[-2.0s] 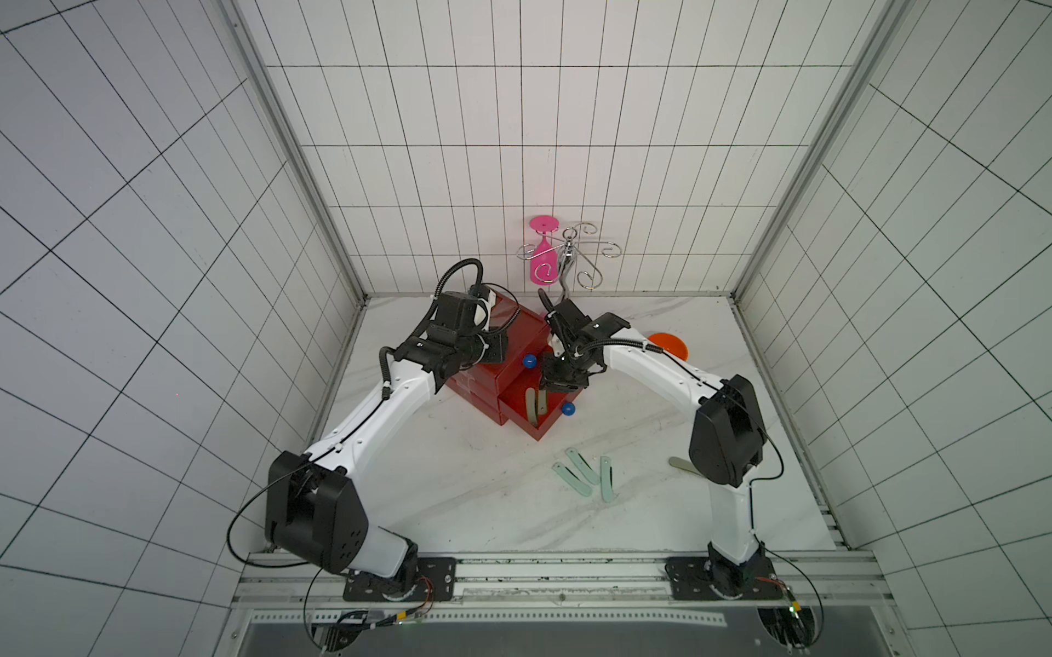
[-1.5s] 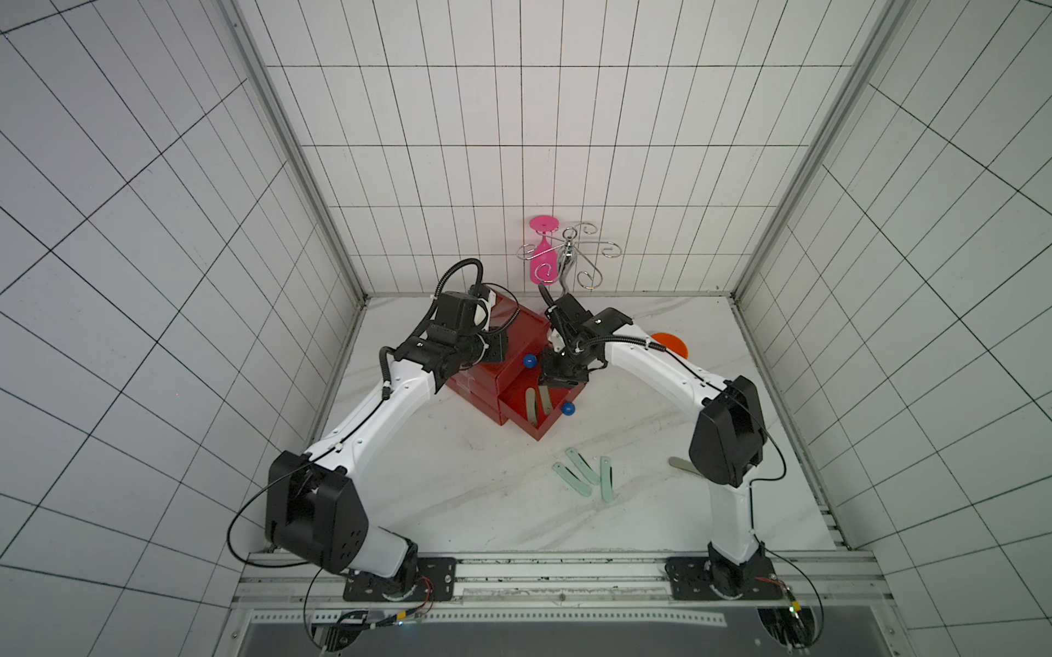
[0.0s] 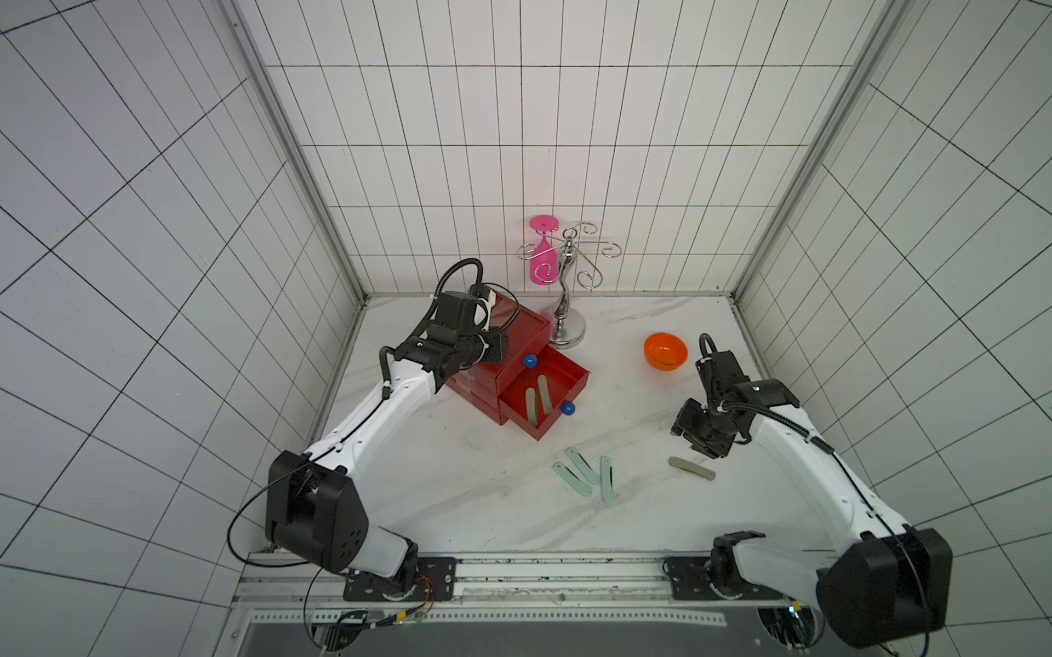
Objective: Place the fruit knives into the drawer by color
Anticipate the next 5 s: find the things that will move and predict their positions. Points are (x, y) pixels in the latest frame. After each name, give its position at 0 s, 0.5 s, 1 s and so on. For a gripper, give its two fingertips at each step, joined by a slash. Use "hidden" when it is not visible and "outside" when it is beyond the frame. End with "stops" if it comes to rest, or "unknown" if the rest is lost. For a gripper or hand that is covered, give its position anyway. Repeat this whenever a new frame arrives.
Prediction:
right gripper: (672, 432)/(692, 448) (680, 444)/(701, 465) (684, 452)/(705, 474) (683, 455)/(703, 475) (682, 457)/(701, 475) (682, 459)/(697, 474) (684, 462)/(697, 472) (677, 463)/(693, 470) (673, 461)/(690, 468) stops

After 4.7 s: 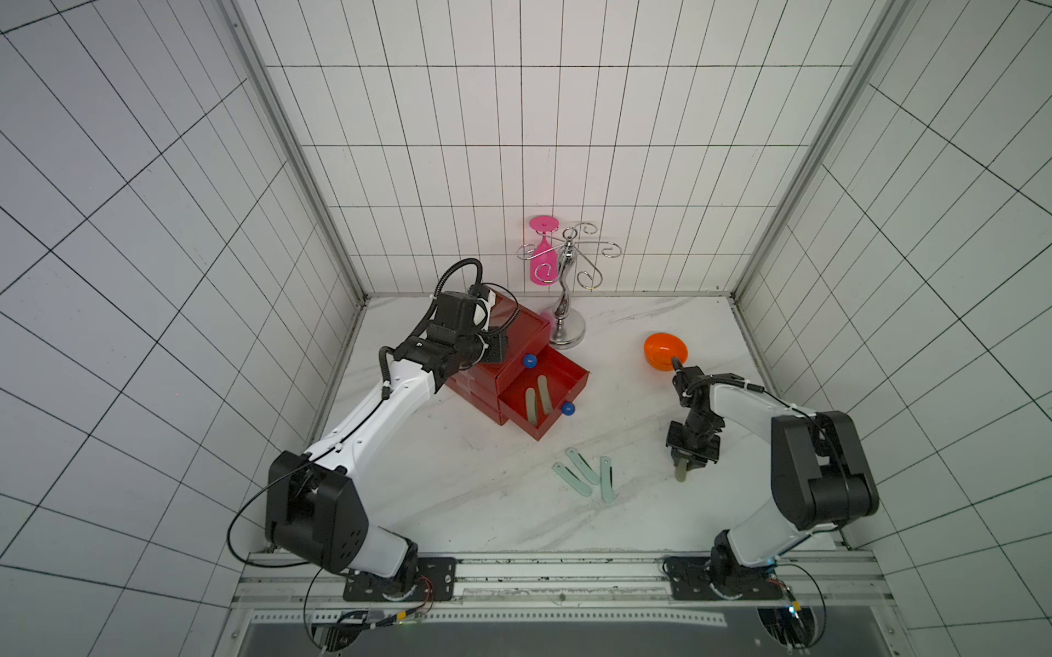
olive green fruit knife: (684, 462) (678, 455) (671, 448) (644, 421) (611, 393) (578, 375) (561, 373) (557, 376) (556, 379) stops
right gripper: (676, 460)/(690, 465) (670, 453)/(684, 458) (665, 446)/(678, 451) (637, 421)/(651, 425) (604, 395)/(617, 398) (572, 378)/(584, 382) (556, 376)/(568, 378) (552, 378)/(563, 380) (551, 379)/(562, 381) (550, 379)/(564, 381) (556, 372)/(572, 374)

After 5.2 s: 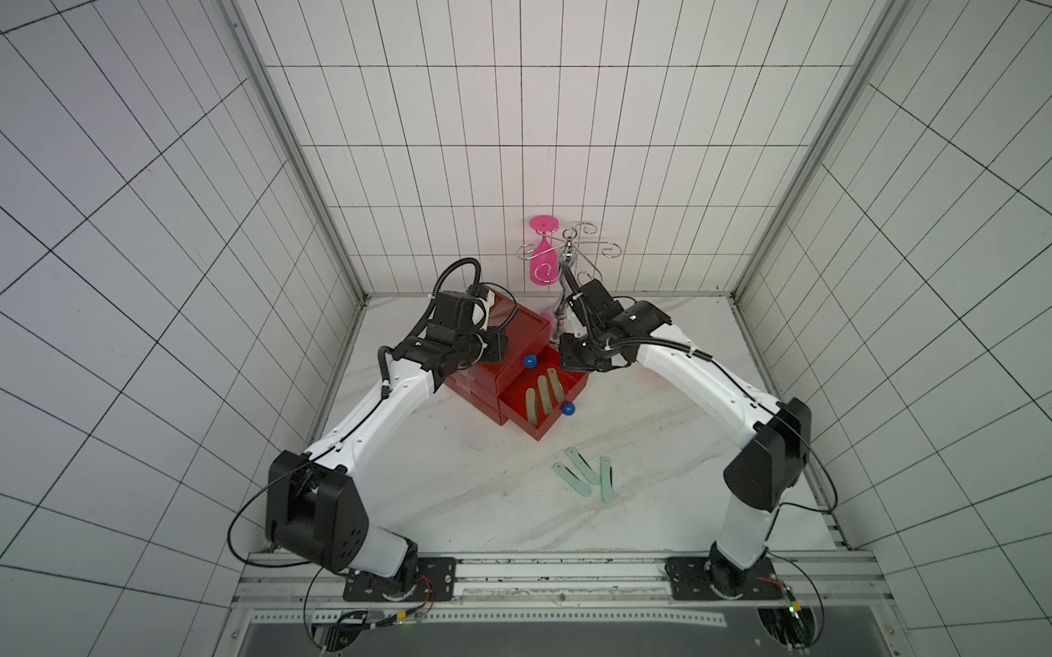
red drawer with blue knob: (542, 393) (542, 393) (542, 393) (542, 393) (539, 391) (531, 386) (520, 377) (508, 368) stops
right gripper: (561, 368)/(575, 370) (587, 394)/(599, 397) (587, 409)/(596, 412) (577, 412)/(583, 417) (570, 409)/(575, 414) (560, 401)/(565, 406) (548, 388)/(553, 394) (537, 374)/(542, 381) (533, 372)/(539, 378) (537, 373)/(542, 379) (536, 388)/(544, 397)

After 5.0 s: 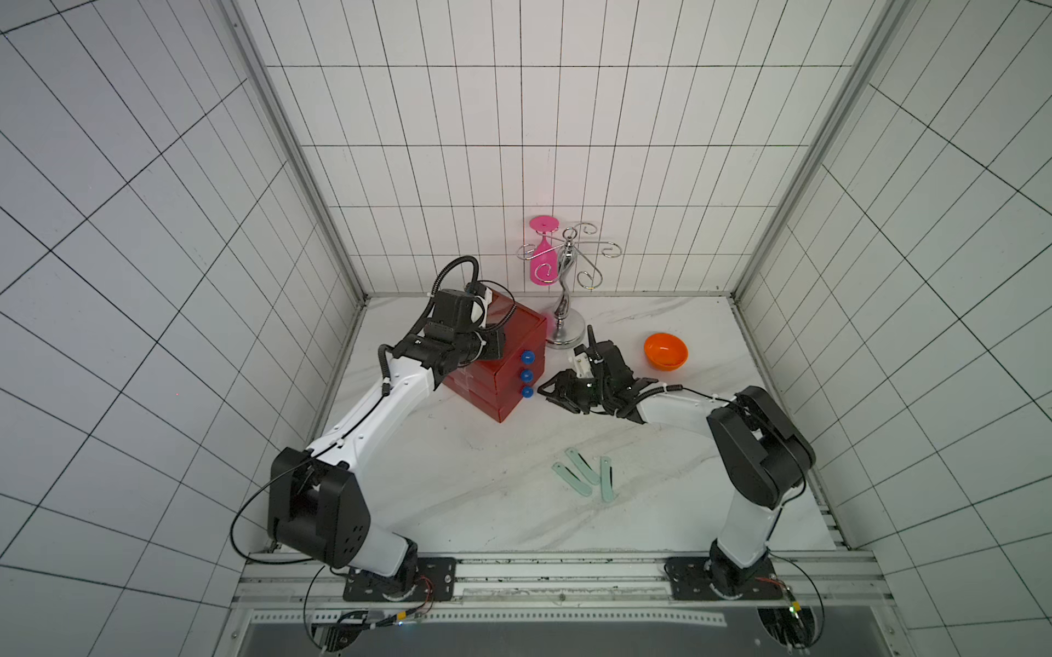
red drawer with blue knob: (503, 378) (503, 378) (503, 378) (503, 378) (503, 378) (503, 378) (503, 378) (503, 378) (505, 380) (515, 387) (529, 395)
right gripper: (536, 388)/(544, 397) (533, 396)/(543, 407) (529, 395)/(538, 407) (525, 394)/(534, 407) (524, 394)/(533, 407) (524, 394)/(533, 407) (524, 391)/(533, 403) (523, 387)/(533, 399) (525, 387)/(535, 398) (536, 394)/(545, 405) (550, 402)/(560, 413)

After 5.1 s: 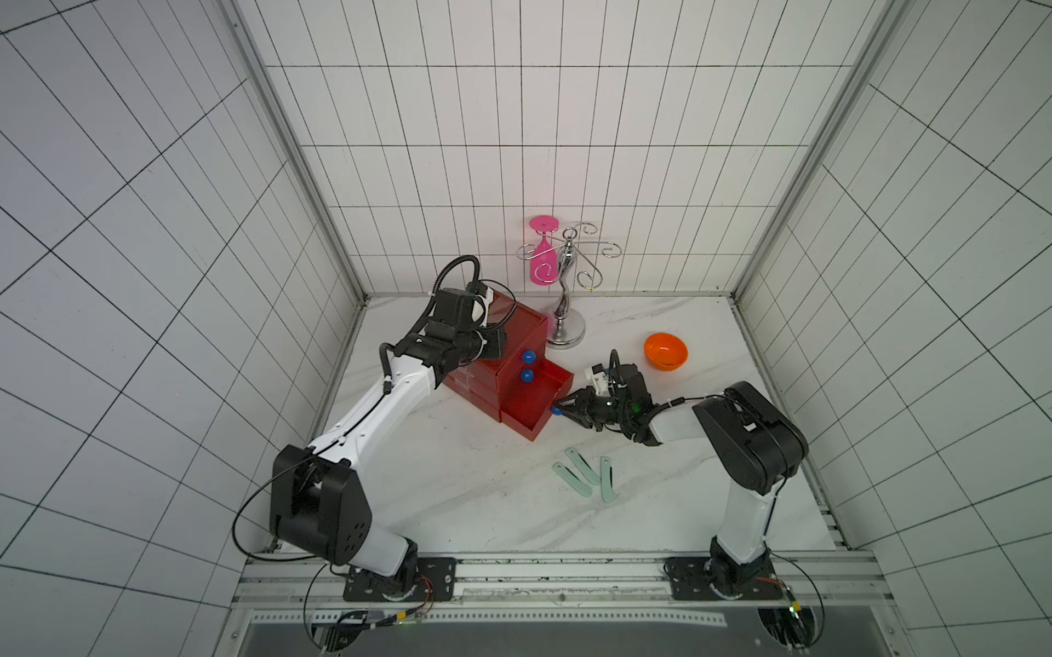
right gripper: (552, 402)/(562, 414) (559, 404)/(569, 416) (587, 417)/(596, 426) (617, 445)/(628, 452) (633, 465)/(645, 471) (618, 471)/(632, 474) (606, 475)/(621, 476) stops

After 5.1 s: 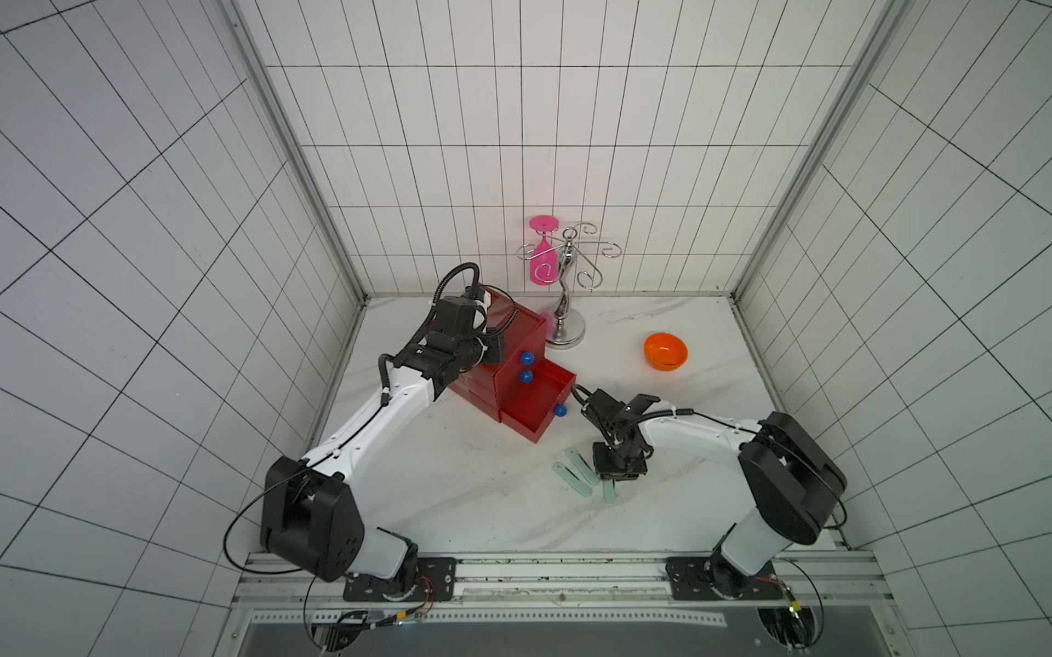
mint green fruit knife: (608, 480) (610, 480) (612, 480) (613, 480) (599, 460) (577, 438) (547, 419) (518, 406) stops
right gripper: (600, 476)/(616, 478) (602, 476)/(616, 478) (603, 476)/(618, 476) (605, 475)/(620, 475) (591, 453)/(605, 453) (570, 430)/(583, 430) (550, 406)/(562, 411) (538, 384)/(548, 393) (540, 386)/(550, 394) (563, 403)/(573, 411) (588, 432)/(598, 440)

